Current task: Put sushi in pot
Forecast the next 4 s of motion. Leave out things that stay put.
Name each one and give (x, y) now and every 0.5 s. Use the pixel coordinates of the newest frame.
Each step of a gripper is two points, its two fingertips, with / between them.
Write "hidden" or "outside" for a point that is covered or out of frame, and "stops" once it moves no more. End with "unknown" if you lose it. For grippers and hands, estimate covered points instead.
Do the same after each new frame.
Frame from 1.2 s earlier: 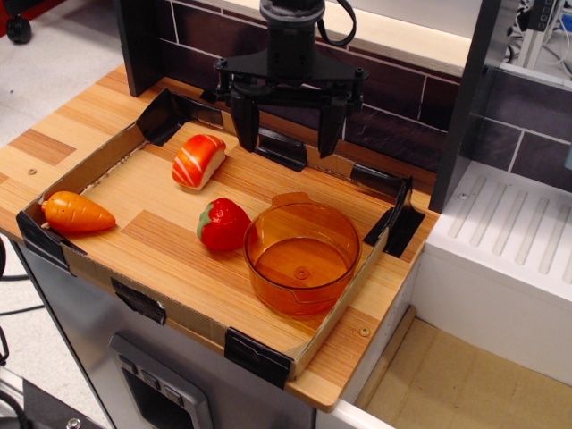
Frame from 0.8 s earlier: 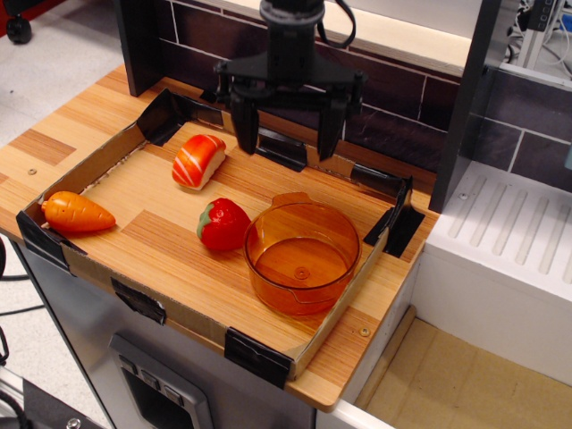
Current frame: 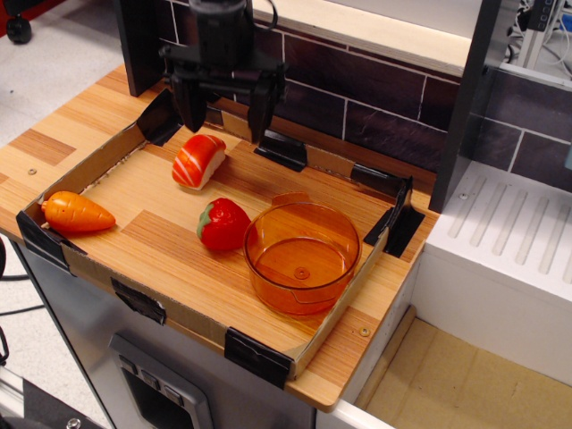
salmon sushi toy: (199, 162) (199, 162) (199, 162) (200, 155) (252, 135) (283, 188) (306, 232) (313, 257) (310, 256)
black robot gripper: (194, 131)/(256, 143) (166, 148)/(224, 160) (180, 164)/(229, 177) (184, 156)/(225, 168) (234, 136)/(283, 149) (263, 188)/(313, 206) (282, 223)/(334, 244) (283, 232)/(342, 253) (273, 232)/(344, 256)

